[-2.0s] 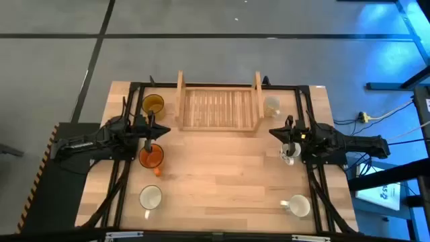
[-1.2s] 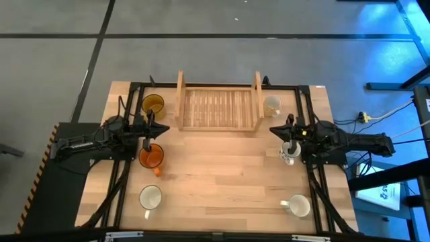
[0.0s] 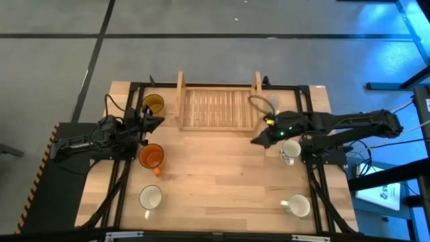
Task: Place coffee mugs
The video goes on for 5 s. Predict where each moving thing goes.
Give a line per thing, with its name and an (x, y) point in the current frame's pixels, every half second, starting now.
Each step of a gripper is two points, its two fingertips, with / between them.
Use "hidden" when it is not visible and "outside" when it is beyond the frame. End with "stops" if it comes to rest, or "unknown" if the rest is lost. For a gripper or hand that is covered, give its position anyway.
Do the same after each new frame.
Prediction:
patterned white mug: (290, 152) (290, 152) (290, 152) (290, 152) (291, 152) (283, 152) (259, 143) (242, 127) (243, 111) (243, 95) (243, 91)
robot's right gripper: (251, 144)/(252, 143) (270, 152)/(278, 150) (281, 151)/(289, 149) (280, 159)/(288, 155) (283, 158)/(286, 156) (275, 156)/(275, 156) (248, 151)/(248, 151) (230, 121)/(230, 121) (233, 100)/(233, 100) (237, 98)/(237, 98) (237, 98)/(238, 98)

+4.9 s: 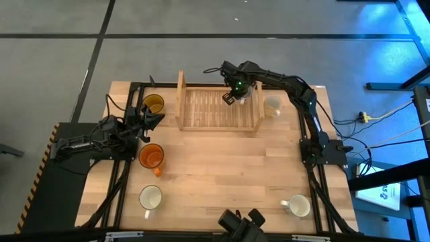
cream mug: (271, 107) (271, 107) (271, 107) (271, 107) (271, 107) (271, 107) (271, 107) (271, 107) (273, 112) (276, 121) (280, 130)
robot's right gripper: (237, 98)/(238, 98) (237, 98)/(240, 96) (234, 91)/(239, 87) (241, 83)/(246, 78) (262, 88)/(268, 84) (280, 97)/(286, 95) (276, 101)/(282, 100) (275, 106)/(281, 105) (277, 106)/(278, 106) (284, 107)/(284, 107) (285, 123)/(285, 123)

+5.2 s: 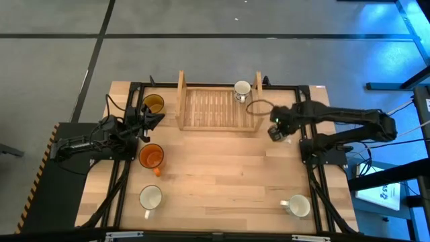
cream mug: (281, 133) (255, 147) (237, 149) (235, 148) (234, 149) (234, 149) (234, 149) (234, 149) (233, 149) (230, 149) (224, 128)
robot's left gripper: (165, 115)/(165, 115) (164, 112)/(164, 112) (164, 111)/(164, 111) (164, 111)/(164, 111) (165, 112)/(165, 112) (167, 117)/(167, 117) (167, 118)/(167, 118) (167, 118)/(167, 118) (167, 117)/(167, 117) (167, 117)/(167, 117) (168, 123)/(168, 123)
robot's right gripper: (281, 132)/(281, 132) (256, 145)/(256, 145) (239, 145)/(239, 145) (239, 145)/(240, 145) (241, 148)/(246, 141) (246, 158)/(250, 151) (249, 160)/(252, 154) (245, 159)/(247, 152) (239, 159)/(242, 153) (239, 156)/(240, 155) (229, 138)/(231, 136)

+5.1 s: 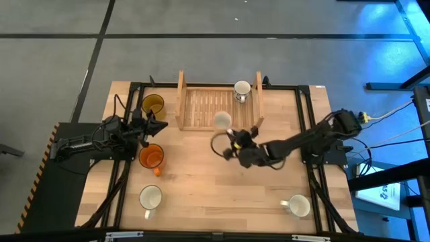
cream mug: (223, 123) (214, 101) (218, 96) (220, 92) stops
robot's right gripper: (227, 132)/(228, 131) (215, 111)/(217, 110) (219, 106)/(221, 106) (220, 101)/(221, 101) (220, 99)/(221, 99) (219, 100)/(221, 100) (216, 101)/(224, 101) (206, 122)/(213, 118) (222, 199)/(226, 192) (267, 231)/(271, 225) (292, 214)/(299, 210)

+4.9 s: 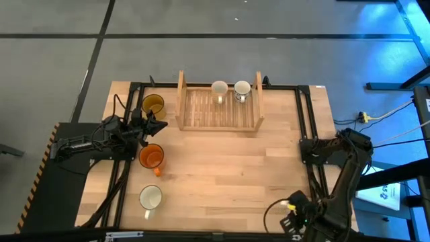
plain white mug: (298, 206) (298, 205) (299, 204) (279, 198) (228, 172) (222, 157) hidden hidden hidden (218, 149) (218, 148)
robot's right gripper: (291, 217)/(298, 213) (289, 215)/(295, 210) (291, 211)/(293, 209) (274, 205)/(274, 205) (232, 181)/(232, 181) (224, 161)/(224, 161) (228, 161)/(228, 161) (225, 156)/(222, 149) (215, 164)/(223, 160) stops

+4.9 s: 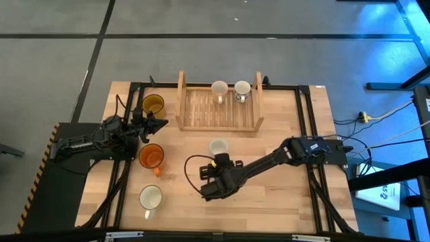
plain white mug: (218, 149) (219, 147) (215, 142) (205, 130) (196, 108) (196, 97) (198, 97) (200, 93) stops
robot's right gripper: (213, 162)/(222, 161) (214, 159)/(219, 158) (214, 158)/(216, 158) (204, 141)/(205, 140) (195, 120)/(197, 119) (196, 108)/(197, 107) (197, 107)/(199, 107) (199, 103)/(200, 102) (197, 100)/(199, 100) (198, 100)/(201, 99) (195, 101)/(202, 99)

